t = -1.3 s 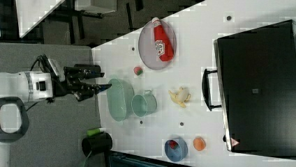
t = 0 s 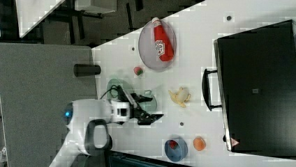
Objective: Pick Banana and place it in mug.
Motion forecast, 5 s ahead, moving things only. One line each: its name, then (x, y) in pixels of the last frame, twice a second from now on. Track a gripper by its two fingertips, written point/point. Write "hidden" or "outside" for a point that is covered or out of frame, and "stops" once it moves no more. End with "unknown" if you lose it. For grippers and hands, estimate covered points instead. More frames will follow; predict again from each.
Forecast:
peeled yellow toy banana: (180, 96) (181, 97) (181, 97) (180, 95) (168, 96) (135, 100) (103, 111) (104, 109) (112, 107) (123, 107) (138, 107)
robot gripper: (153, 99)/(164, 115) (167, 95)/(178, 110) (177, 93)/(187, 106) (175, 93)/(184, 101) (163, 95)/(171, 100) (129, 100)/(139, 106) (96, 108)/(108, 115) (98, 107)/(108, 113) (107, 105)/(115, 113) (118, 104)/(125, 115) (118, 98)/(125, 113)

